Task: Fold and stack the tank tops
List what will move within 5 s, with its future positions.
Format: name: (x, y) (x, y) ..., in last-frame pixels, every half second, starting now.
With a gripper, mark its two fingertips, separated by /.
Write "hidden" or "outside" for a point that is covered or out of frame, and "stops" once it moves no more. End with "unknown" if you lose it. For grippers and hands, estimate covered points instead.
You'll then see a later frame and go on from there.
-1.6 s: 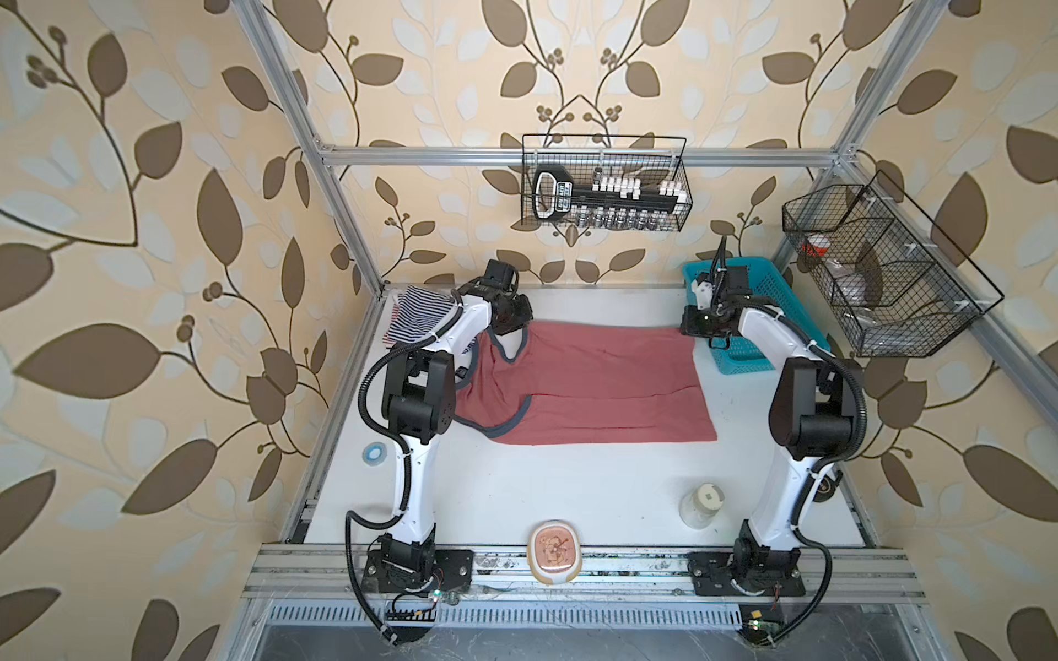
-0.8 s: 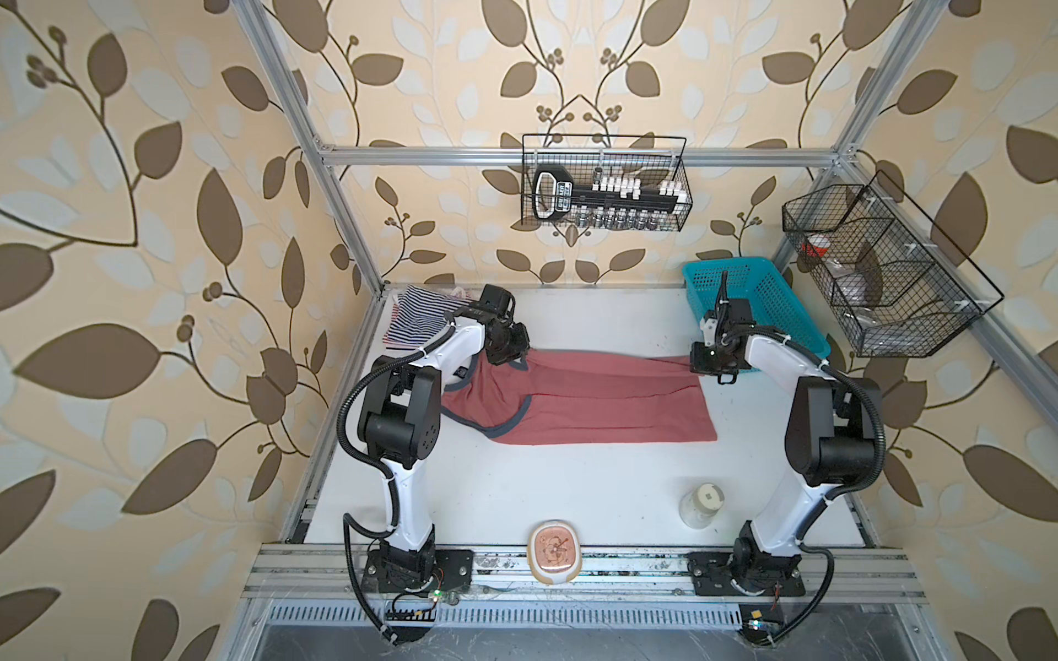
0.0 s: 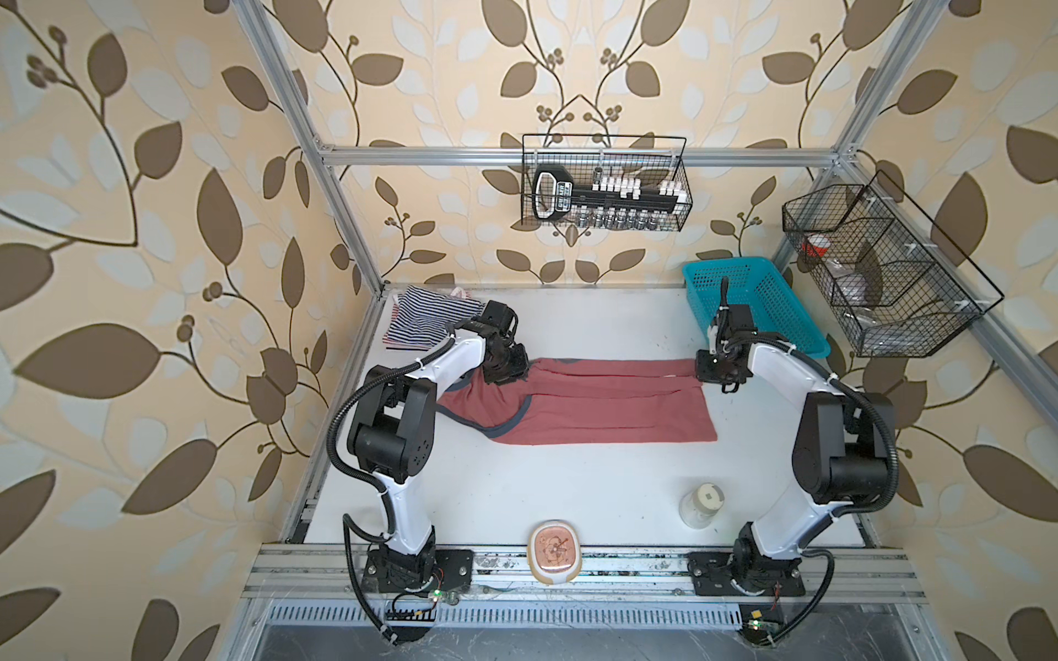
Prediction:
robot's left gripper: (518, 378)/(527, 375) (520, 368)/(534, 363) (545, 366)/(555, 363) (536, 387)/(545, 384) (523, 370)/(536, 368) (484, 330)/(501, 325) (488, 345)/(506, 341) (487, 338)/(503, 335) (488, 337)/(489, 337) (474, 332)/(475, 332) (459, 357)/(462, 355)
robot's right gripper: (702, 375)/(709, 376) (684, 369)/(689, 370) (636, 368)/(640, 368) (642, 397)/(646, 397) (647, 393)/(652, 394) (637, 391)/(641, 391) (636, 390)/(640, 391) (636, 395)/(641, 396) stops

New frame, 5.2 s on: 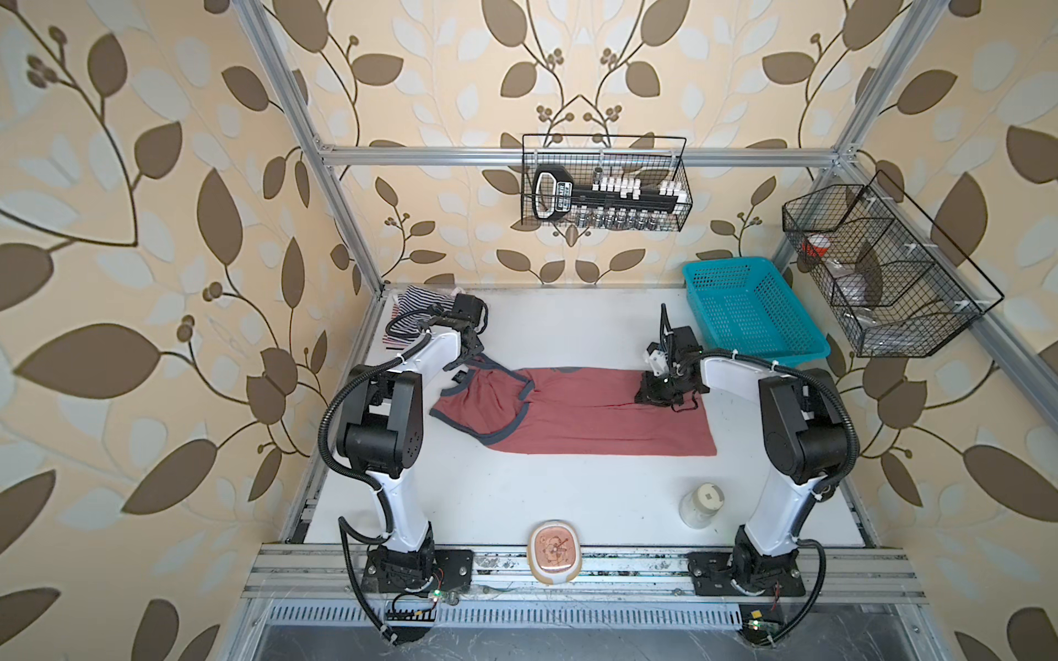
red tank top with grey trim: (577, 408) (577, 408) (577, 408) (577, 408) (577, 408) (579, 409) (586, 406) (599, 401) (597, 406) (586, 413) (584, 413)
robot's left gripper: (452, 355)/(457, 352) (443, 367)/(449, 364) (468, 354)/(475, 350) (510, 380)/(512, 379) (510, 390)/(511, 389) (511, 388)/(511, 388) (516, 378)/(516, 378) (536, 352)/(537, 352) (575, 324)/(576, 324) (600, 327)/(601, 326) (580, 313)/(591, 308)
robot's right gripper: (635, 400)/(639, 401) (637, 401)/(641, 402) (636, 400)/(639, 400) (636, 409)/(637, 409) (641, 405)/(641, 405) (663, 415)/(664, 415) (644, 403)/(645, 403) (641, 415)/(641, 415) (617, 430)/(617, 430) (586, 448)/(587, 448) (584, 428)/(586, 429)

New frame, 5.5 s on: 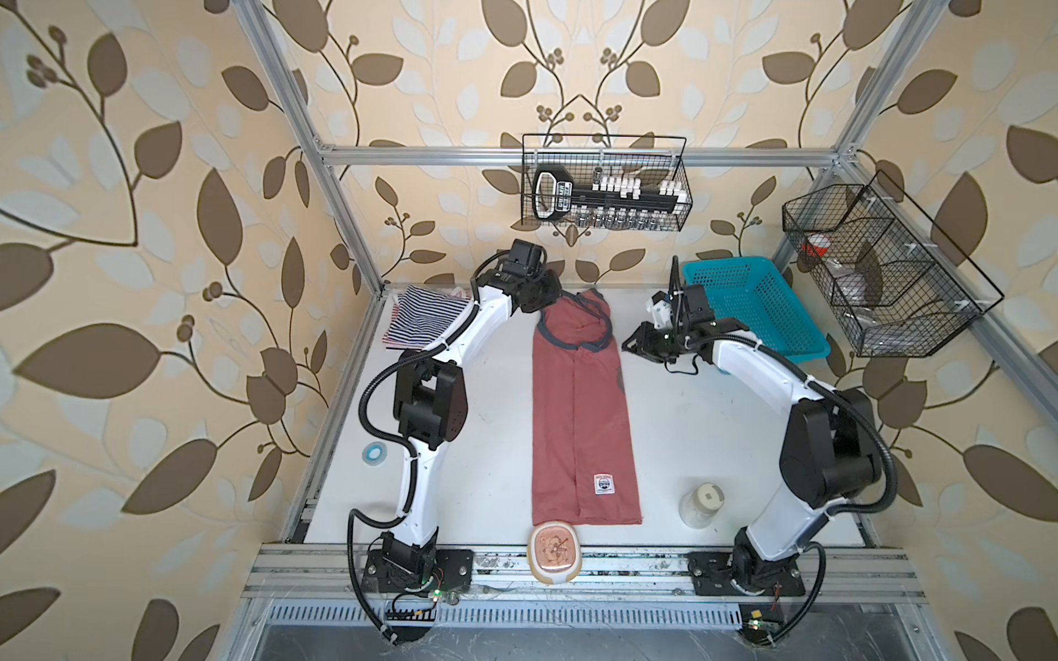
robot's left gripper: (558, 295)/(558, 295) (576, 386)/(577, 386) (573, 412)/(573, 412) (574, 417)/(575, 417) (573, 420)/(573, 420) (572, 423)/(572, 423) (579, 386)/(582, 386) (525, 421)/(544, 422) (523, 478)/(545, 480) (528, 498)/(550, 497) (531, 512)/(553, 510)
robot's right gripper: (622, 346)/(630, 349) (610, 328)/(620, 331) (607, 317)/(617, 321) (602, 324)/(607, 326) (600, 316)/(600, 316) (583, 318)/(590, 323) (614, 311)/(623, 315) (623, 406)/(636, 405) (632, 484)/(648, 479) (635, 503)/(654, 500) (633, 512)/(652, 510)

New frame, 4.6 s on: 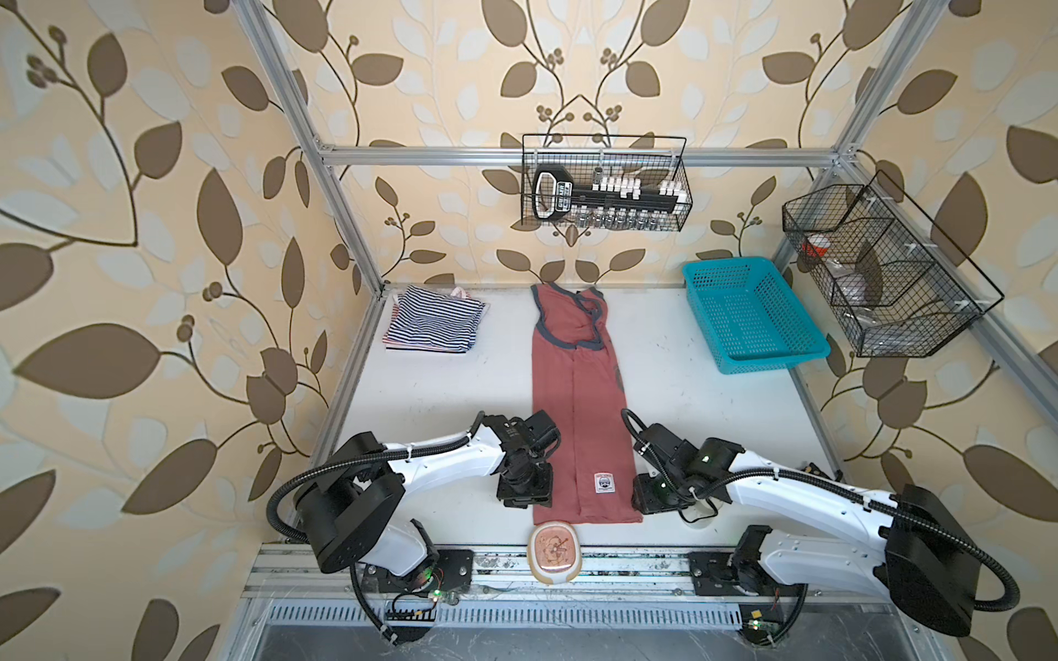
red tank top with grey trim: (582, 411) (582, 411) (582, 411) (580, 408) (578, 389) (577, 372) (577, 361) stops
robot's left gripper: (528, 505)/(550, 504) (535, 514)/(554, 512) (545, 516)/(548, 516) (543, 507)/(544, 507) (546, 473)/(548, 473) (543, 413)/(544, 413) (541, 373)/(542, 373) (543, 361)/(543, 360) (539, 358)/(544, 356) (534, 345)/(543, 339) (518, 327)/(522, 322)
robot's right gripper: (634, 505)/(653, 503) (633, 513)/(651, 512) (634, 515)/(641, 514) (634, 503)/(635, 503) (627, 469)/(627, 469) (622, 404)/(623, 404) (614, 368)/(615, 368) (610, 357)/(611, 357) (614, 354)/(617, 355) (614, 338)/(620, 341) (585, 357)/(585, 358)

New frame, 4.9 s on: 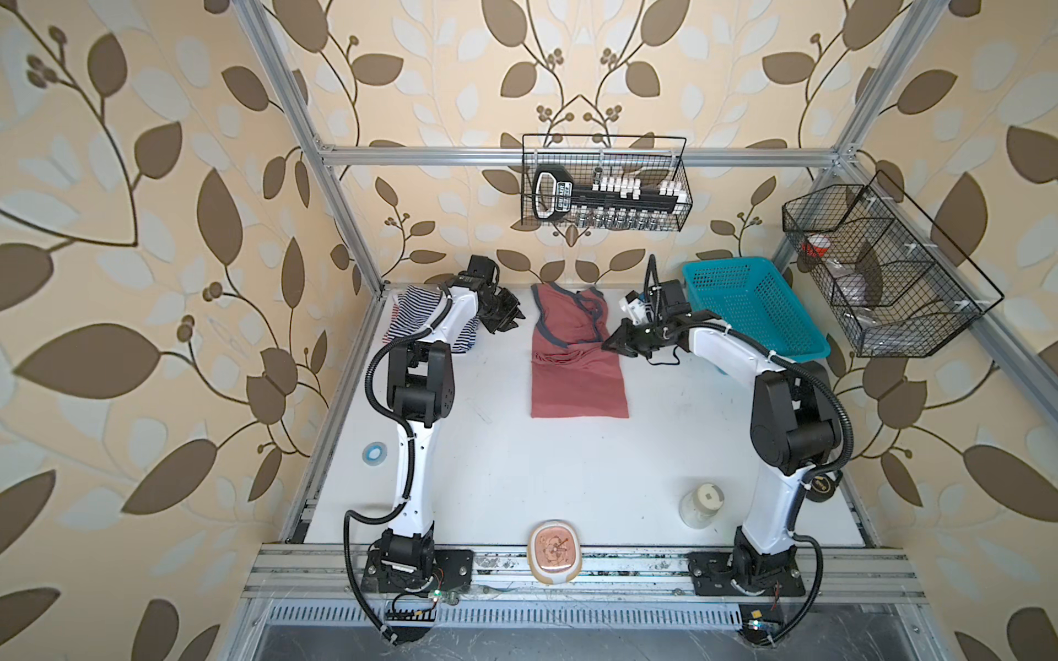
red tank top with grey trim: (575, 354) (575, 354) (575, 354) (575, 354) (575, 354) (575, 354) (576, 359) (578, 377) (576, 404) (573, 399) (573, 390)
robot's left gripper: (520, 324)/(526, 317) (520, 356)/(520, 355) (523, 399)/(524, 399) (521, 405)/(532, 401) (529, 408)/(541, 403) (531, 414)/(544, 408) (537, 413)/(538, 413) (531, 419)/(532, 419) (534, 463)/(534, 463) (532, 417)/(532, 416) (527, 379)/(528, 379)
robot's right gripper: (601, 347)/(601, 347) (564, 388)/(564, 388) (568, 350)/(568, 350) (583, 348)/(588, 350) (618, 405)/(631, 408) (616, 409)/(628, 412) (619, 412)/(620, 412) (623, 421)/(624, 421) (624, 455)/(625, 455) (625, 423)/(625, 423) (618, 383)/(618, 383)

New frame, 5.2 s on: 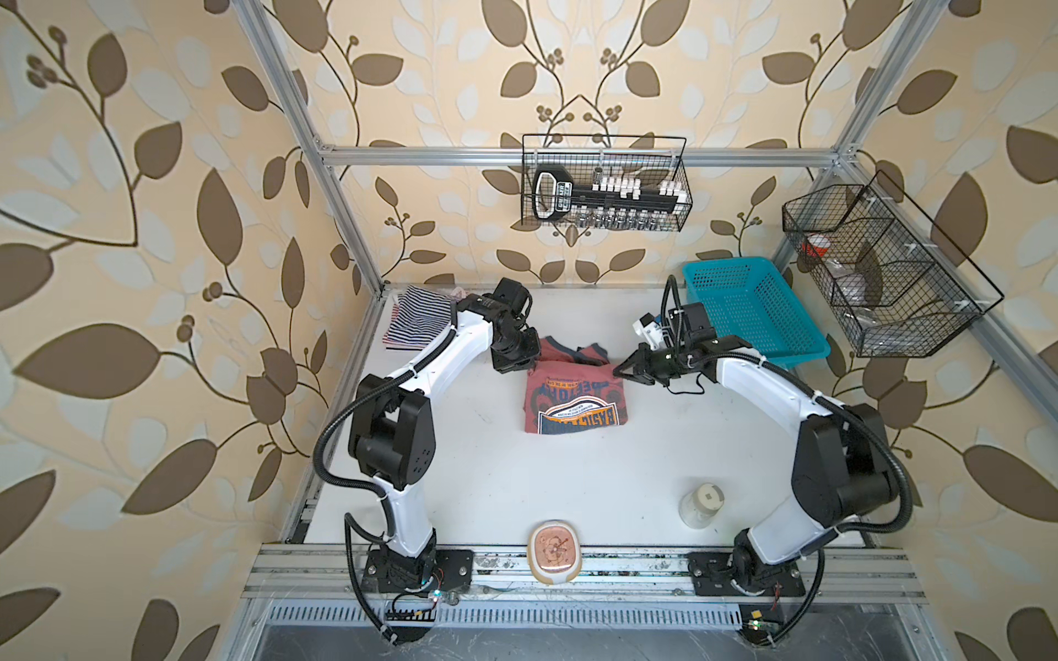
robot's left gripper: (532, 365)/(532, 364) (529, 345)/(529, 345) (527, 343)/(533, 340) (516, 321)/(527, 313) (577, 346)/(580, 344) (574, 354)/(578, 351) (571, 336)/(577, 333) (549, 371)/(555, 368) (540, 386)/(549, 382) (513, 378)/(543, 373) (527, 377)/(554, 371)
robot's right gripper: (614, 372)/(615, 372) (608, 352)/(608, 353) (603, 346)/(607, 351) (616, 323)/(622, 330) (587, 363)/(587, 363) (591, 400)/(591, 400) (593, 382)/(594, 383) (592, 352)/(593, 353) (602, 350)/(606, 355) (615, 350)/(621, 356) (622, 373)/(629, 380)

